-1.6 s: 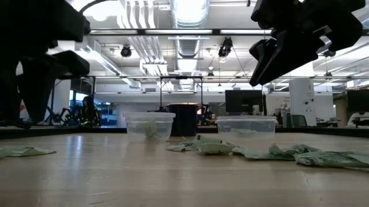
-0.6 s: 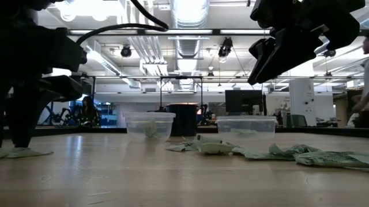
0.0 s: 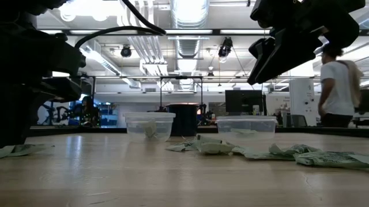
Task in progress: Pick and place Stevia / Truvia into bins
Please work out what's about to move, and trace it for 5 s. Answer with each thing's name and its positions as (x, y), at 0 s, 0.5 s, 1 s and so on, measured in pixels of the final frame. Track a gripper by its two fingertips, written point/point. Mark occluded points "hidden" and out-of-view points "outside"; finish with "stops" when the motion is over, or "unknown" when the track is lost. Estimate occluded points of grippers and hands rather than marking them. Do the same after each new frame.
green sweetener packet: (24, 150) (81, 109) (132, 80) (155, 100) (153, 121) (150, 130) stops
green sweetener packet: (214, 147) (214, 147) (214, 147) (214, 147) (214, 147) (214, 147) (214, 147) (214, 147) (217, 144) (226, 107) (233, 85)
robot's left gripper: (12, 148)/(12, 148) (56, 112)/(55, 112) (132, 76)/(132, 76) (146, 102)/(146, 102) (150, 95)/(148, 99) (142, 65)/(139, 67) (130, 65)/(127, 66) (123, 66)/(119, 68) stops
robot's right gripper: (257, 82)/(250, 83) (256, 83)/(249, 83) (256, 83)/(249, 83) (256, 82)/(249, 84) (250, 79)/(244, 80) (243, 103)/(233, 102) (216, 131)/(207, 128) (212, 148)/(205, 145) (210, 140)/(210, 140) (216, 105)/(216, 105) (231, 76)/(231, 76)

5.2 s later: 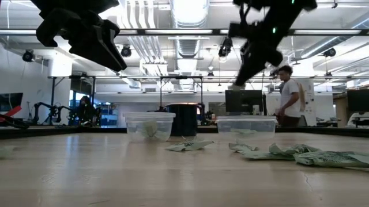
green sweetener packet: (236, 87) (240, 113) (236, 131) stops
green sweetener packet: (2, 152) (2, 152) (2, 152) (2, 152) (2, 152) (2, 152) (3, 152) (12, 145) (32, 128) (100, 101) (146, 96)
robot's left gripper: (123, 67)/(119, 68) (123, 66)/(120, 68) (103, 71)/(96, 71) (54, 71)/(41, 67) (8, 100)/outside outside outside outside (0, 144)/outside (102, 98)/(102, 98) (144, 95)/(144, 95)
robot's right gripper: (236, 87)/(236, 87) (242, 111)/(242, 110) (240, 100)/(240, 99) (240, 83)/(238, 82) (241, 87)/(238, 86) stops

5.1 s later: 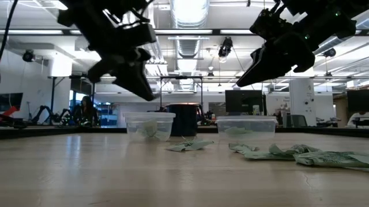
green sweetener packet: (152, 96) (152, 116) (152, 131) stops
green sweetener packet: (243, 148) (243, 148) (243, 148) (243, 148) (244, 147) (247, 141) (248, 125) (249, 110) (247, 103) (245, 113) (246, 128)
robot's left gripper: (149, 97)/(148, 98) (151, 104)/(149, 107) (144, 78)/(141, 80) (113, 78)/(109, 78) (110, 84)/(106, 85) (110, 84)/(106, 85) (111, 84)/(107, 85) (111, 84)/(107, 85) (112, 83)/(108, 85) (112, 83)/(108, 84) (86, 78)/(79, 77)
robot's right gripper: (239, 86)/(238, 86) (239, 86)/(238, 86) (251, 74)/(246, 76) (239, 109)/(225, 108) (249, 136)/(229, 132) (260, 151)/(241, 147) (257, 150)/(250, 149) (252, 126)/(250, 126) (232, 93)/(232, 93) (243, 115)/(243, 114) (239, 107)/(238, 104)

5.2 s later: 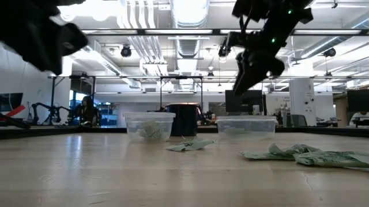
green sweetener packet: hidden hidden hidden hidden hidden hidden hidden hidden (151, 98) (151, 128) (151, 130)
robot's left gripper: (58, 72)/(48, 69) outside outside outside outside outside (2, 96)/(2, 96) (118, 77)/(118, 77) (149, 95)/(149, 95) (152, 99)/(150, 102) (142, 73)/(138, 74)
robot's right gripper: (236, 96)/(234, 93) (225, 84)/(221, 84) (227, 83)/(221, 85) (226, 83)/(221, 85) (226, 83)/(220, 85) (226, 83)/(220, 85) (226, 83)/(221, 85) (226, 83)/(221, 85) (229, 85)/(224, 88) (234, 83)/(226, 87) (229, 70)/(215, 75)

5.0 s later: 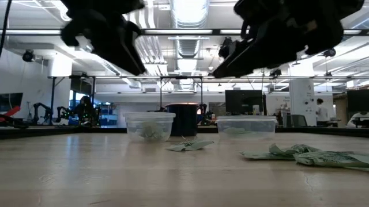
green sweetener packet: (189, 146) (189, 146) (190, 147) (193, 146) (196, 127) (217, 100) (231, 98) (232, 113) (233, 128) (234, 131) (234, 131)
robot's left gripper: (142, 73)/(138, 74) (109, 45)/(103, 44) (88, 46)/(81, 45) (88, 45)/(82, 45) (88, 45)/(82, 45) (88, 45)/(82, 45) (88, 46)/(82, 45) (88, 46)/(82, 45) (13, 52)/outside outside outside
robot's right gripper: (229, 70)/(215, 75) (197, 124)/(187, 123) (190, 148)/(181, 147) (193, 148)/(189, 147) (193, 137)/(193, 137) (217, 98)/(217, 98) (243, 101)/(243, 101) (244, 110)/(243, 109) (240, 101)/(238, 100) (230, 72)/(227, 73) (231, 71)/(226, 73)

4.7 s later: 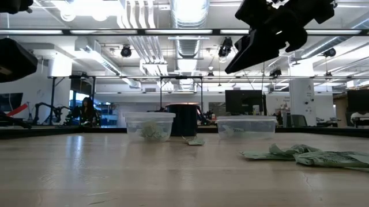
robot's right gripper: (231, 71)/(227, 72) (226, 66)/(222, 67) (226, 66)/(222, 67) (225, 66)/(222, 68) (226, 68)/(223, 70) (228, 74)/(225, 74) (227, 72)/(225, 73) (227, 72)/(225, 73) (227, 72)/(225, 73) (230, 77)/(227, 78) (230, 77)/(228, 78)

